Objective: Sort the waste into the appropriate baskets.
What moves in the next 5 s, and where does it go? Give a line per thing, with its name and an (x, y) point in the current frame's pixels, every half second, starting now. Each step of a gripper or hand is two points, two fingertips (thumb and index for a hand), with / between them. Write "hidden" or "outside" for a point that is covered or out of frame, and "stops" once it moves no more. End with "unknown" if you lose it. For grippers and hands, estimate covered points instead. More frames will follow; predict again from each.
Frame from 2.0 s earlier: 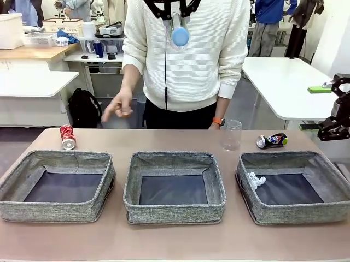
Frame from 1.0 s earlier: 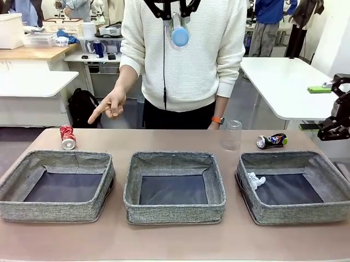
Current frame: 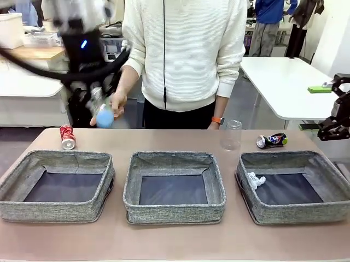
clear plastic bottle with blue cap: (100, 107) (71, 156) (64, 172) (72, 180) (79, 184) (74, 186) stops
hand on the left: (116, 115)/(91, 124) (116, 116)/(92, 125) (115, 116)/(92, 125) (114, 116)/(91, 126) (113, 117)/(90, 127) (126, 122)/(111, 130) (137, 128)/(132, 134) (133, 130)/(129, 136) (138, 130)/(133, 136) (140, 130)/(136, 136) (142, 130)/(137, 136)
hand on the right: (208, 130)/(211, 137) (207, 130)/(210, 137) (206, 130)/(210, 137) (205, 130)/(208, 137) (202, 130)/(206, 136) (196, 130)/(200, 136) (192, 130)/(195, 136) (192, 130)/(196, 136) (196, 130)/(200, 136) (207, 125)/(215, 133) (222, 118)/(236, 126)
robot's left gripper: (107, 111)/(100, 113) (61, 195)/(53, 198) (68, 182)/(60, 187) (72, 173)/(56, 183) (77, 159)/(48, 178) (97, 122)/(76, 148) (77, 72)/(83, 104) (67, 76)/(85, 108) (68, 71)/(84, 102) stops

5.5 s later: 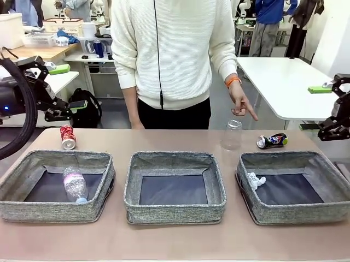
robot's right gripper: (300, 126)/(307, 92) (300, 126)/(307, 92) (299, 127)/(302, 99) (313, 119)/(295, 108) (317, 121)/(295, 113) (310, 112)/(290, 120) (309, 120)/(294, 133) (283, 121)/(281, 136) (286, 129)/(294, 142) (286, 128)/(292, 141) (275, 127)/(279, 141)

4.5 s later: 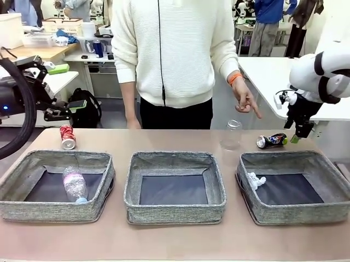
crushed black Pepsi can: (272, 141) (272, 141) (272, 141) (272, 141) (272, 142) (275, 140) (278, 137) (296, 125) (295, 116) (276, 113) (250, 91)
hand on the left: (141, 129)/(135, 136) (141, 129)/(136, 136) (141, 129)/(136, 136) (141, 129)/(136, 136) (141, 129)/(136, 136) (140, 129)/(134, 136) (138, 129)/(133, 136) (135, 129)/(130, 136) (129, 129)/(125, 136) (124, 129)/(119, 136) (126, 129)/(122, 136)
hand on the right: (242, 109)/(261, 117) (241, 109)/(260, 117) (240, 109)/(259, 118) (240, 109)/(258, 118) (241, 109)/(259, 118) (239, 109)/(257, 118) (238, 109)/(256, 117) (228, 118)/(241, 124) (213, 126)/(221, 131) (199, 130)/(203, 135) (202, 130)/(206, 136)
robot's right gripper: (286, 128)/(292, 141) (275, 127)/(279, 141) (274, 132)/(278, 145) (273, 135)/(278, 147) (274, 142)/(275, 145) (274, 140)/(276, 146) (276, 141)/(278, 147) (301, 123)/(301, 129) (291, 120)/(282, 120) (281, 120)/(271, 119) (252, 87)/(238, 84)

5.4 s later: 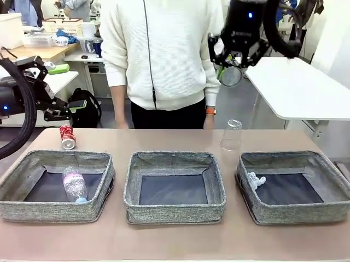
crushed black Pepsi can: (229, 73) (185, 43) (167, 36) (167, 37) (167, 38) (167, 38) (167, 38) (167, 38) (166, 58) (171, 104) (175, 149)
hand on the left: (129, 129)/(124, 136) (140, 129)/(135, 136) (141, 129)/(136, 136) (143, 128)/(137, 136) (144, 128)/(138, 135) (143, 128)/(137, 135) (143, 127)/(137, 134) (143, 127)/(137, 134) (144, 127)/(138, 134) (146, 127)/(140, 134) (147, 127)/(141, 133)
hand on the right: (204, 130)/(208, 136) (212, 130)/(215, 136) (213, 130)/(218, 136) (213, 130)/(217, 136) (210, 129)/(214, 135) (196, 124)/(200, 129) (172, 109)/(172, 124) (169, 111)/(180, 128) (171, 111)/(182, 130) outside outside
robot's right gripper: (234, 79)/(218, 77) (192, 54)/(173, 51) (177, 47)/(157, 44) (176, 48)/(157, 45) (176, 48)/(157, 45) (176, 48)/(157, 45) (176, 48)/(157, 45) (176, 48)/(157, 45) (175, 71)/(157, 69) (177, 144)/(162, 145) (181, 161)/(166, 160)

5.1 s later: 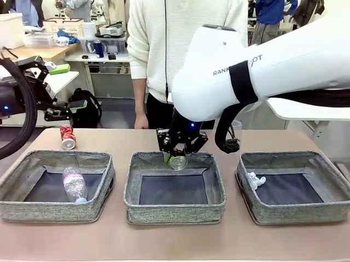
crushed black Pepsi can: (176, 158) (176, 191) stops
hand on the left: (148, 127)/(142, 133) (148, 127)/(142, 133) (145, 127)/(140, 133) (136, 129)/(131, 136) (131, 129)/(126, 136) (132, 129)/(127, 136) (138, 129)/(133, 136) (131, 128)/(123, 129) (106, 117)/(91, 120) (104, 118)/(82, 119) (104, 118)/(82, 120)
robot's right gripper: (184, 160)/(164, 158) (188, 157)/(161, 155) (190, 152)/(161, 147) (210, 121)/(195, 93) (255, 105)/(262, 69) (240, 116)/(241, 80) (242, 114)/(244, 78) stops

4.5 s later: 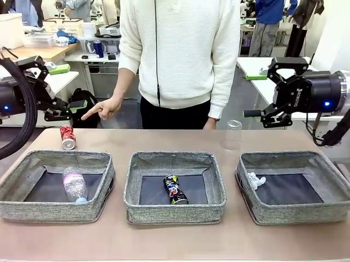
robot's left gripper: (69, 71)/(85, 102) (71, 73)/(84, 104) (69, 105)/(57, 121) (59, 119)/(37, 126) (59, 119)/(37, 126) (58, 120)/(35, 125) (60, 125)/(37, 129) (70, 125)/(49, 131) (77, 139)/(57, 145) (71, 142)/(66, 144) (68, 142)/(68, 142)

